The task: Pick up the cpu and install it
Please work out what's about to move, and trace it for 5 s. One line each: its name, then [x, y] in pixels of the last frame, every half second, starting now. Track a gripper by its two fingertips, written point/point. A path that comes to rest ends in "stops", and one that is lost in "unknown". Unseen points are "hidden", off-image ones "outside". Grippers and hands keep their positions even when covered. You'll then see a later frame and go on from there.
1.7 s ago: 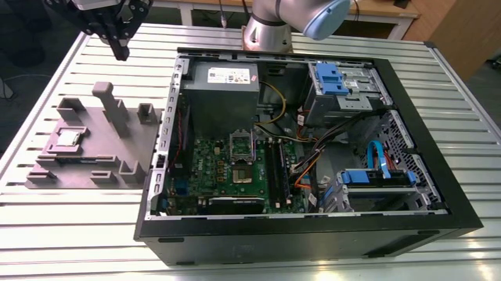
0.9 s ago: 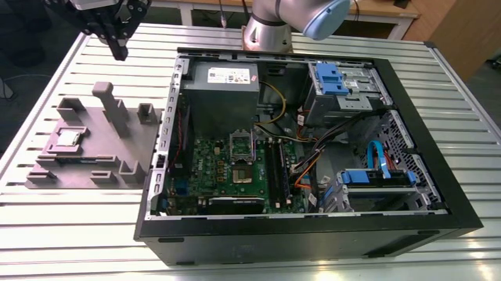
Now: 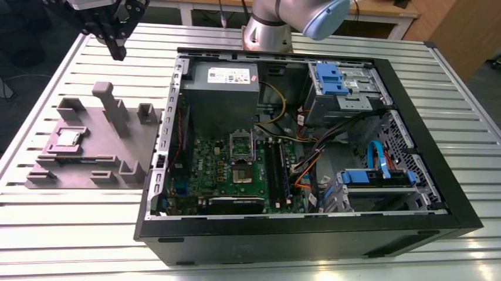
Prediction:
gripper: [121, 61]/[121, 61] [118, 61]/[118, 61] [115, 61]/[115, 61] [113, 61]/[113, 61] [112, 61]/[112, 61] [111, 61]/[110, 61] stops

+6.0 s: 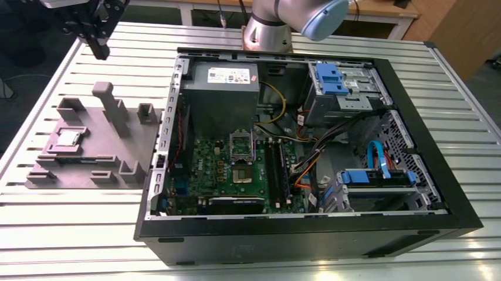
gripper: [104, 61]/[104, 61] [103, 61]/[103, 61] [102, 61]/[102, 61] [102, 61]/[102, 61] [101, 61]/[101, 61] [101, 61]/[100, 61] [98, 61]/[98, 61] [96, 61]/[96, 61] stops

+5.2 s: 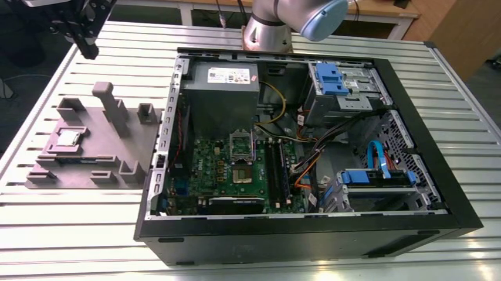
gripper: [93, 61]/[93, 61] [92, 61]/[92, 61] [92, 61]/[92, 61] [91, 61]/[91, 61] [88, 61]/[88, 61] [87, 61]/[87, 61] [86, 61]/[86, 61] [86, 61]/[85, 61] [83, 61]/[83, 61] [80, 61]/[80, 61] [78, 61]/[78, 61]

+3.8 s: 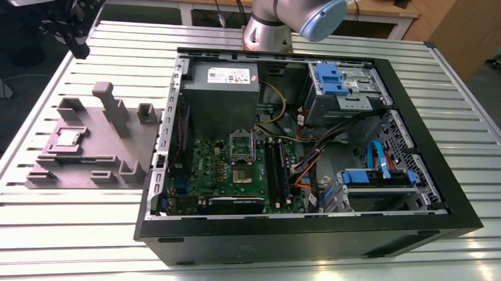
gripper: [84, 61]/[84, 61] [81, 61]/[81, 61] [79, 61]/[79, 61] [77, 61]/[77, 61] [76, 61]/[76, 61] [75, 61]/[75, 61] [73, 61]/[73, 61] [72, 61]/[72, 61] [70, 61]/[70, 61] stops

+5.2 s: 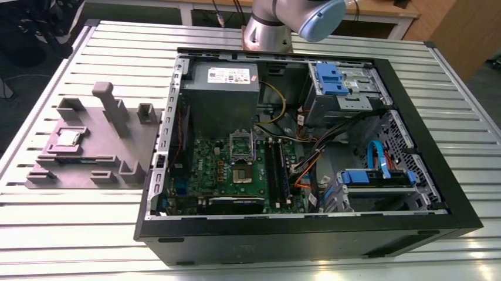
gripper: [67, 60]/[66, 60] [66, 60]/[65, 60] [64, 60]/[64, 60] [63, 60]/[63, 60] [61, 60]/[61, 60] [58, 60]/[58, 60] [51, 60]/[51, 60] [37, 60]/[37, 60] [24, 60]/[24, 60] stops

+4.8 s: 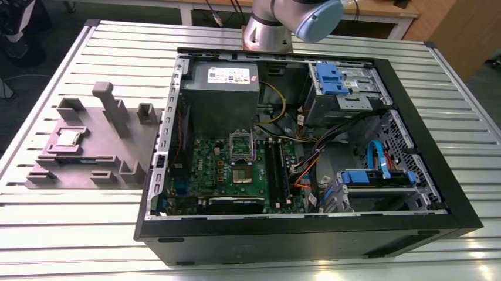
gripper: [21, 60]/[21, 60] [21, 60]/[21, 60] [17, 60]/[17, 60] [11, 60]/[10, 60] [10, 60]/[10, 60] [10, 60]/[10, 60] [10, 60]/[9, 60] [19, 61]/[1, 60] [25, 60]/outside [27, 60]/outside [28, 60]/outside

